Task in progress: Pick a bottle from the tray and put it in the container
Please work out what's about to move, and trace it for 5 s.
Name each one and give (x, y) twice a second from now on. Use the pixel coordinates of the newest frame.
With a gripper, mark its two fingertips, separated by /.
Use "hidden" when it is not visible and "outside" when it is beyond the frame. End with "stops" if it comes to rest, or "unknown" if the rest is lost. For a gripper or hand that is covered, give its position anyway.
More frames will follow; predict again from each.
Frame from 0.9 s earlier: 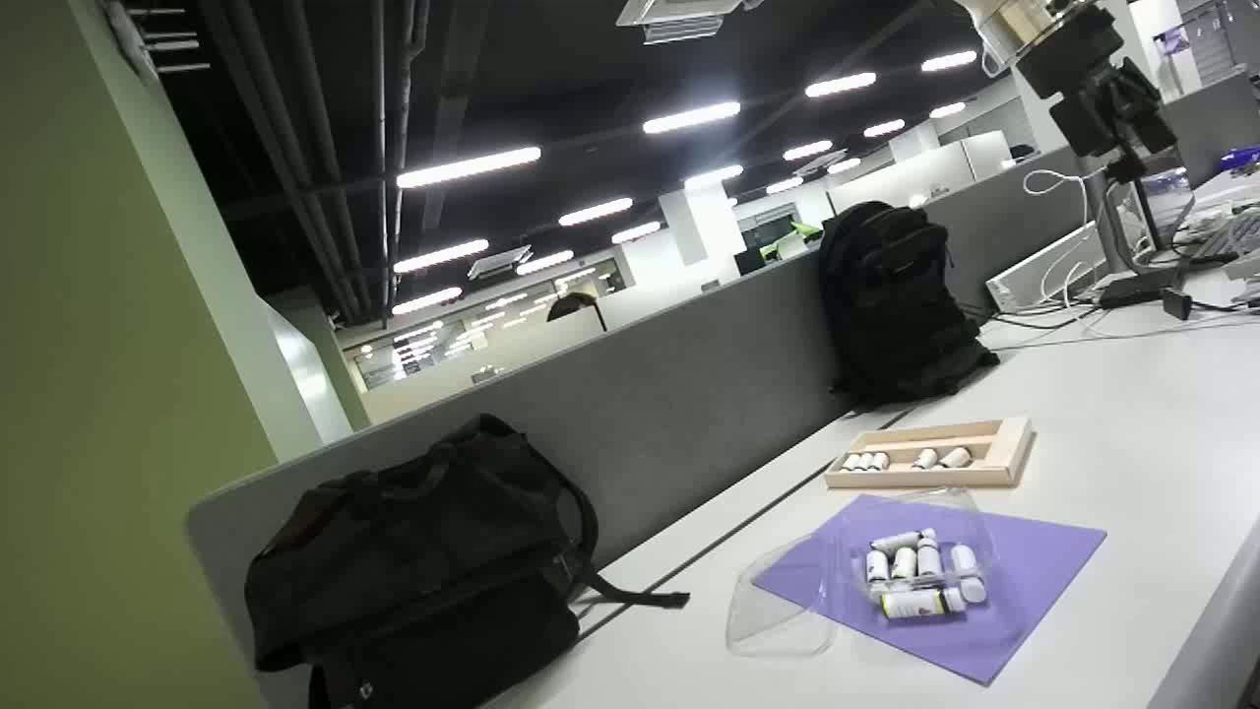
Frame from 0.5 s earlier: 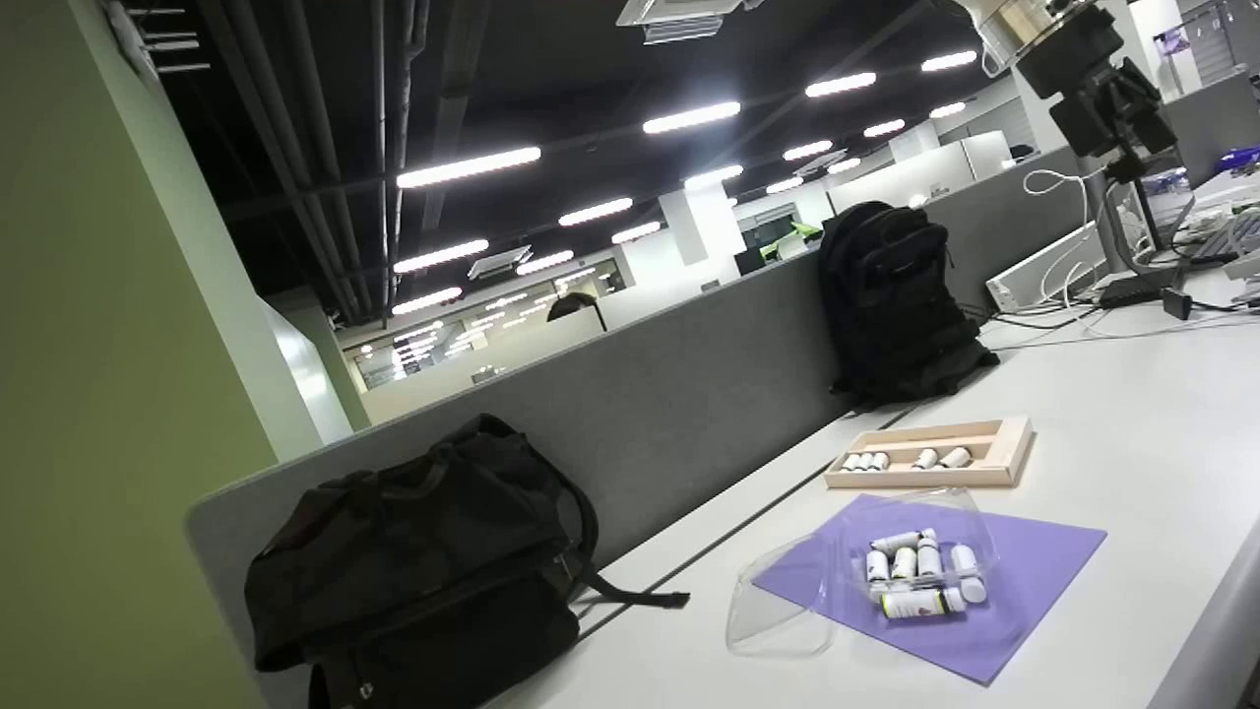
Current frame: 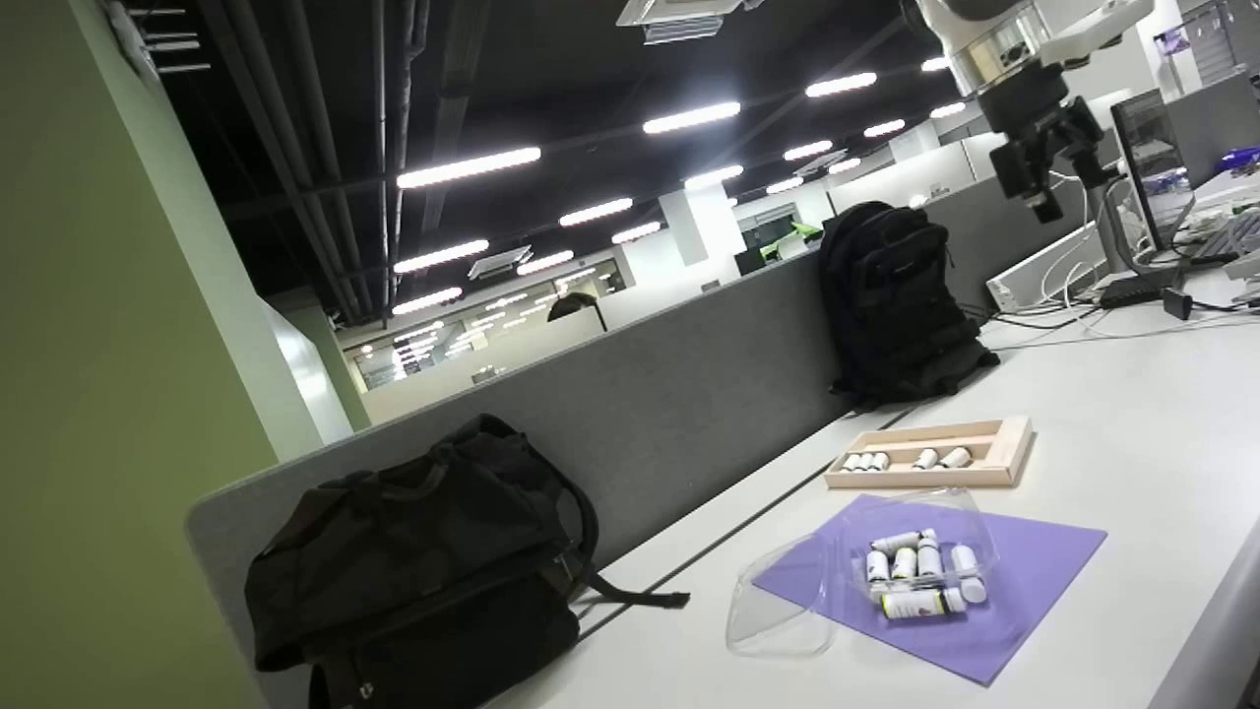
gripper: (1091, 185)/(1053, 217) (1010, 262)/(959, 291) (991, 286)/(938, 310) (992, 312)/(933, 332) (975, 370)/(914, 375) (960, 406)/(905, 406) (953, 435)/(898, 436) (964, 453)/(908, 458) (969, 450)/(914, 454) (963, 446)/(908, 448) (973, 451)/(918, 457)

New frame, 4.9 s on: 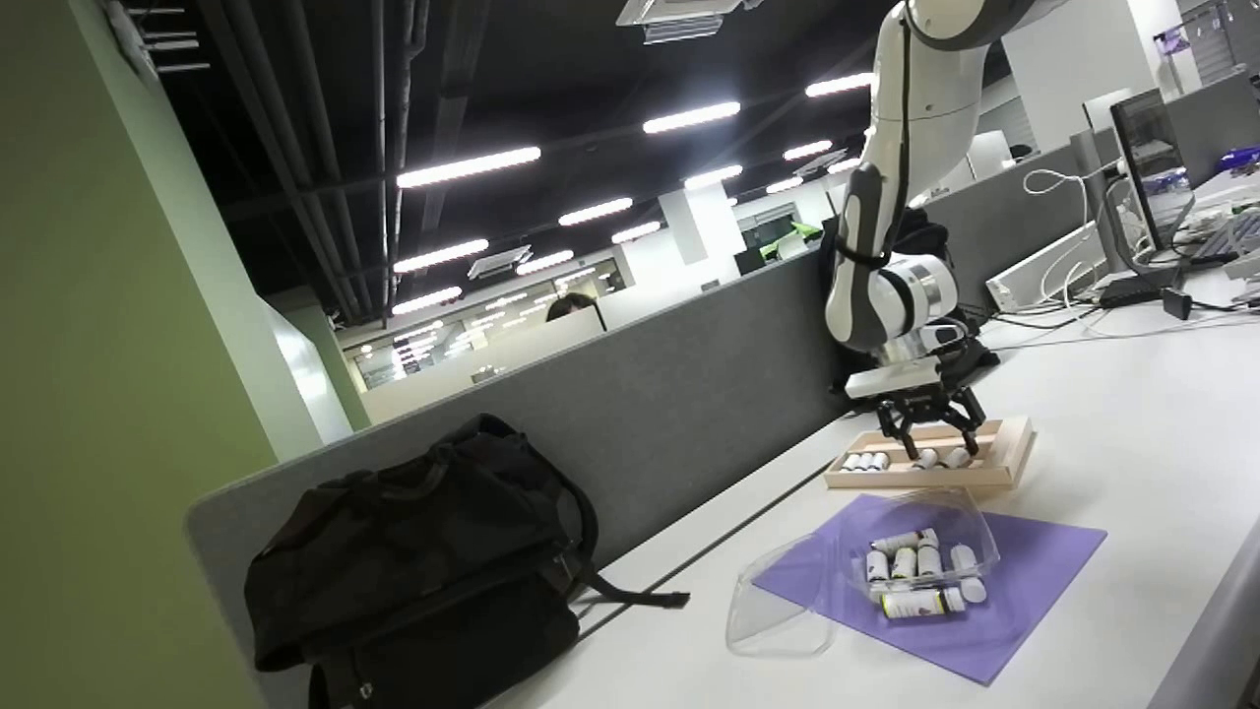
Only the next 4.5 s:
small white bottle: (925, 459) (918, 457) (911, 455) (903, 452) (895, 439) (887, 425) (880, 415) (879, 429) (878, 464) (890, 493)
small white bottle: (955, 457) (944, 455) (933, 453) (923, 450) (915, 436) (907, 422) (900, 411) (898, 423) (899, 460) (915, 490)
gripper: (973, 451)/(917, 456) (969, 451)/(914, 457) (971, 462)/(918, 468) (948, 461)/(916, 464) (929, 430)/(923, 431) (912, 437)/(912, 438) (916, 446)/(916, 446) (916, 460)/(916, 460) (914, 510)/(914, 510) (941, 528)/(915, 547)

